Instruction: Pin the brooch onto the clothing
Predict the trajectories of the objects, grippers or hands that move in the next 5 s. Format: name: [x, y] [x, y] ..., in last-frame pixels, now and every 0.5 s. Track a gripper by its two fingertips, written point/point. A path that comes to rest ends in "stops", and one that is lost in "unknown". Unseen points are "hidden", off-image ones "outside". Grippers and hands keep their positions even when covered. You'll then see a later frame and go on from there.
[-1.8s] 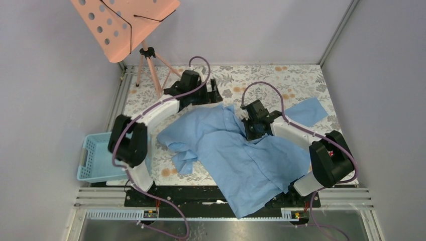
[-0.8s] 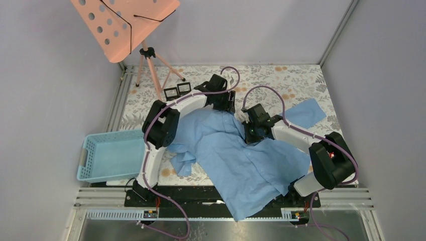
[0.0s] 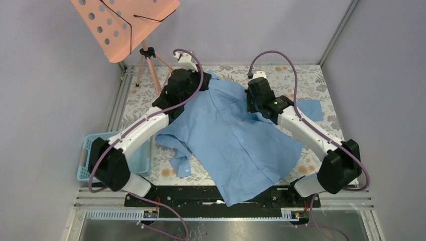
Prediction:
blue button-up shirt: [234, 137] [234, 140] [233, 140] [232, 138] [232, 138] [232, 138] [230, 143] [227, 147] [226, 151] [225, 155] [225, 156]
robot's left gripper: [210, 75]/[211, 75] [194, 94]/[207, 92] [196, 104]/[215, 104] [228, 150]/[243, 163] [229, 173]/[242, 189] [228, 182]/[234, 188] [218, 189]/[219, 190] [211, 198]/[211, 199] [208, 209]/[209, 210] [208, 212]/[209, 214] [214, 168]/[230, 181]
robot's right gripper: [250, 105]/[250, 105] [244, 116]/[261, 113] [252, 114]/[271, 113] [258, 114]/[276, 115] [259, 113]/[278, 114] [258, 112]/[277, 113] [256, 105]/[275, 106] [258, 102]/[275, 103] [255, 105]/[271, 107] [255, 99]/[271, 102] [287, 102]/[304, 108]

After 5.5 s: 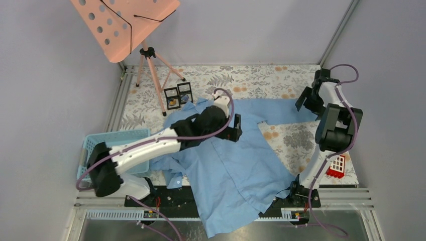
blue button-up shirt: [225, 156] [225, 156] [225, 155] [226, 154] [226, 152] [226, 152] [226, 152] [228, 150] [234, 144] [242, 135] [243, 133]
robot's left gripper: [222, 127]/[241, 132] [234, 112]/[252, 115] [235, 113]/[252, 113] [241, 108]/[257, 107] [245, 105]/[260, 104] [227, 95]/[245, 97] [185, 132]/[203, 131] [178, 136]/[196, 133] [175, 138]/[194, 135] [171, 139]/[190, 136] [165, 151]/[184, 146]
robot's right gripper: [300, 111]/[316, 119] [304, 107]/[318, 115] [306, 109]/[311, 112] [311, 101]/[311, 101] [306, 98]/[313, 103] [272, 100]/[285, 110] [253, 108]/[265, 116] [259, 114]/[262, 115] [269, 104]/[269, 104] [277, 99]/[277, 99] [271, 93]/[283, 103]

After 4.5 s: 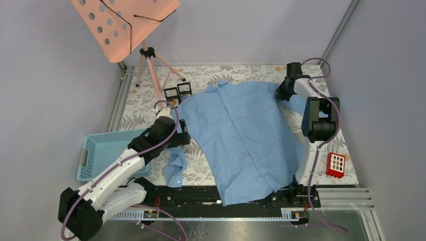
robot's left gripper: [170, 140]/[189, 136] [165, 152]/[183, 147] [183, 151]/[186, 150] [191, 131]/[191, 131] [169, 153]/[179, 145] [154, 147]/[171, 136] [154, 139]/[172, 130] [139, 128]/[155, 115] [165, 103]/[182, 97] [170, 95]/[184, 92] [166, 101]/[178, 99]
robot's right gripper: [277, 99]/[277, 99] [271, 94]/[283, 103] [274, 87]/[287, 97] [249, 112]/[264, 115] [243, 119]/[259, 120] [248, 123]/[265, 124] [252, 131]/[270, 131] [257, 131]/[276, 130] [260, 131]/[279, 131] stops

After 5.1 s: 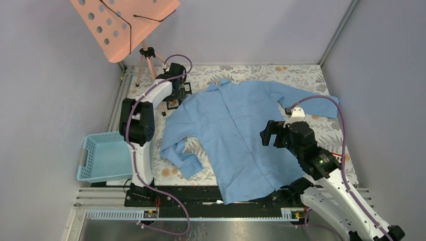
round orange brooch: [172, 103] [172, 103] [172, 103] [172, 103] [172, 103] [172, 103] [176, 105] [183, 109] [183, 115] [182, 118] [182, 118]
robot's left gripper: [167, 100]/[179, 98] [167, 101]/[177, 98] [167, 103]/[177, 101] [166, 103]/[176, 101] [167, 104]/[176, 101] [168, 103]/[176, 101] [168, 102]/[176, 100] [178, 109]/[186, 108] [193, 114]/[200, 113] [212, 125]/[220, 126] [185, 116]/[199, 116]
robot's right gripper: [261, 133]/[280, 132] [261, 133]/[280, 133] [262, 135]/[280, 135] [262, 136]/[281, 136] [262, 137]/[281, 137] [263, 137]/[281, 137] [262, 137]/[281, 137] [263, 138]/[281, 138] [260, 141]/[278, 141] [256, 142]/[273, 142] [256, 141]/[273, 141]

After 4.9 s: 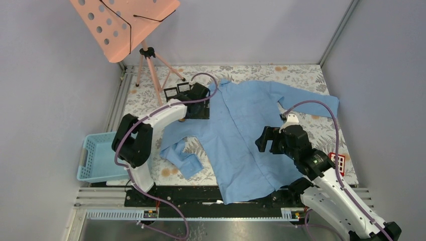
round orange brooch: [182, 118] [182, 118] [182, 118] [182, 118] [182, 119] [186, 119] [202, 123] hidden hidden hidden hidden
robot's left gripper: [192, 117]/[205, 117] [175, 114]/[191, 112] [175, 116]/[189, 114] [175, 120]/[188, 118] [178, 120]/[186, 119] [180, 120]/[188, 119] [200, 124]/[208, 124] [215, 137]/[222, 139] [219, 139]/[226, 142] [222, 140]/[229, 143] [224, 141]/[230, 144]
robot's right gripper: [256, 141]/[273, 142] [256, 142]/[274, 142] [258, 145]/[276, 145] [258, 145]/[276, 145] [259, 146]/[276, 146] [259, 146]/[277, 146] [251, 144]/[268, 144] [238, 137]/[249, 140] [233, 132]/[241, 134] [232, 135]/[238, 137] [230, 138]/[235, 141]

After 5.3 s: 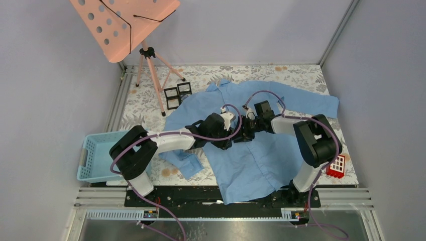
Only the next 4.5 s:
round orange brooch: hidden hidden hidden hidden hidden [235, 134] [235, 136] [234, 139] [232, 142] [232, 143]
robot's left gripper: [225, 141]/[231, 145] [225, 141]/[231, 145] [225, 141]/[231, 145] [225, 141]/[231, 145] [222, 137]/[235, 145] [212, 132]/[226, 140] [223, 141]/[228, 144] [228, 145]/[231, 148] [230, 145]/[232, 146] [231, 146]/[231, 146]
robot's right gripper: [229, 139]/[234, 141] [230, 142]/[231, 142] [229, 142]/[230, 142] [228, 142]/[229, 143] [229, 141]/[229, 141] [236, 135]/[236, 135] [239, 133]/[239, 133] [235, 139]/[235, 139] [233, 142]/[233, 142] [233, 144]/[233, 144]

